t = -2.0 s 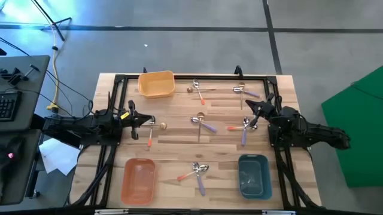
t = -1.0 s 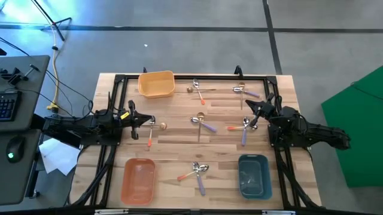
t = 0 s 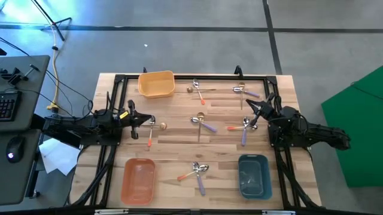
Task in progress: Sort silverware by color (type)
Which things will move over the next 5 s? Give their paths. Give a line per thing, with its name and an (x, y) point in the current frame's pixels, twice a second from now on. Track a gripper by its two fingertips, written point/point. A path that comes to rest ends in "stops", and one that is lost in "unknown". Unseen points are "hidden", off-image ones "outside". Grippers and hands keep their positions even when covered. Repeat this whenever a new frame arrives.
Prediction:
robot's right gripper: (246, 100)/(246, 100) (246, 99)/(246, 99) (251, 97)/(251, 97) (249, 98)/(249, 98) (236, 101)/(236, 101) (227, 114)/(227, 114) (213, 120)/(213, 120) (209, 132)/(211, 127) (209, 129)/(211, 125) stops

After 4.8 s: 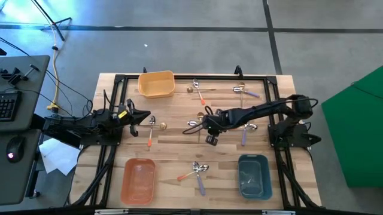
purple-handled spoon: (202, 126) (196, 119) (174, 92) (164, 81) (161, 83) (162, 84) (162, 85) (161, 89) (161, 89) (160, 87) (158, 86)
robot's left gripper: (150, 113)/(150, 113) (151, 114)/(151, 114) (151, 114)/(151, 114) (151, 113)/(151, 113) (151, 113)/(151, 113) (146, 102)/(147, 105) (149, 89)/(155, 95) (148, 87)/(153, 92) (150, 88)/(150, 88) (151, 86)/(151, 86) (147, 84)/(147, 84)
robot's right gripper: (209, 130)/(210, 129) (204, 120)/(204, 118) (183, 92)/(183, 90) (171, 81)/(171, 80) (168, 85)/(168, 83) (169, 83)/(169, 82) (169, 87)/(169, 85) (168, 90)/(167, 88) (168, 90)/(168, 88) (168, 88)/(168, 84) (180, 85)/(180, 81)

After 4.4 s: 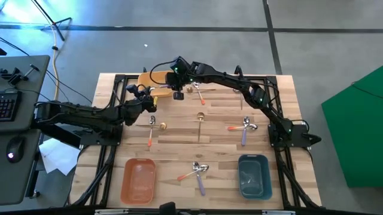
robot's left gripper: (150, 86)/(150, 87) (148, 84)/(148, 84) (146, 86)/(146, 86) (148, 88)/(148, 88) (148, 87)/(149, 89) (147, 80)/(149, 82) (161, 93)/(161, 93) (170, 114)/(170, 114) (172, 121)/(172, 121) (171, 128)/(171, 131) (166, 138)/(165, 142)
robot's right gripper: (168, 89)/(168, 86) (177, 84)/(177, 77) (197, 91)/(197, 91) (213, 92)/(213, 92) (220, 92)/(220, 92) (220, 92)/(220, 92) (220, 93)/(220, 93) (220, 93)/(220, 93) (221, 96)/(221, 96) (218, 98)/(218, 98) (216, 98)/(216, 98)

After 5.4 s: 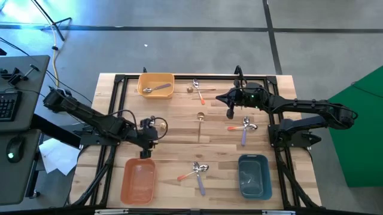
gold spoon: (153, 125) (153, 125) (153, 125) (153, 125) (153, 125) (154, 123) (158, 121) (182, 124) (189, 122) (190, 119) (200, 123)
robot's left gripper: (158, 138)/(158, 143) (147, 122)/(149, 128) (147, 122)/(149, 127) (145, 123)/(147, 128) (146, 125)/(147, 129) (146, 128)/(146, 128) (154, 127)/(154, 127) (182, 128)/(182, 128) (189, 125)/(189, 125) (190, 122)/(190, 123) (200, 127)/(200, 127)
robot's right gripper: (216, 97)/(216, 97) (216, 98)/(216, 98) (215, 100)/(215, 100) (215, 100)/(215, 100) (215, 100)/(215, 100) (215, 100)/(215, 100) (214, 102)/(214, 102) (213, 120)/(213, 120) (204, 126)/(205, 123) (201, 128)/(202, 121) (201, 125)/(202, 117)

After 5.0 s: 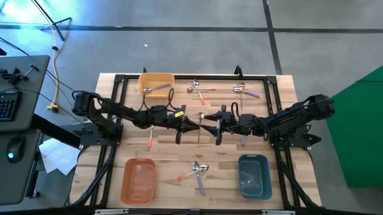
gold spoon: (200, 123) (206, 124) (208, 130) (227, 142) (244, 164) (252, 170) (252, 171) stops
robot's right gripper: (201, 125)/(202, 117) (201, 125)/(201, 122) (202, 127)/(202, 127) (221, 140)/(221, 140) (244, 164)/(244, 164) (256, 167)/(256, 166) (259, 168)/(259, 168) (249, 170)/(249, 170) stops

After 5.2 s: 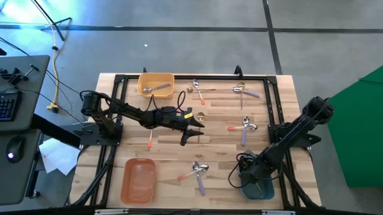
robot's left gripper: (205, 127)/(204, 133) (205, 127)/(204, 133) (205, 127)/(204, 133) (201, 136)/(201, 137) (201, 138)/(200, 138) (201, 139)/(201, 139) (192, 132)/(192, 132) (183, 127)/(183, 127) stops
robot's right gripper: (249, 174)/(251, 172) (253, 174)/(256, 171) (245, 170)/(245, 170) (241, 155)/(241, 155) (233, 125)/(234, 124) (227, 119)/(227, 119) (217, 113)/(217, 113) (220, 114)/(220, 114) (232, 114)/(234, 109) (238, 124)/(239, 118) (238, 127)/(238, 122)

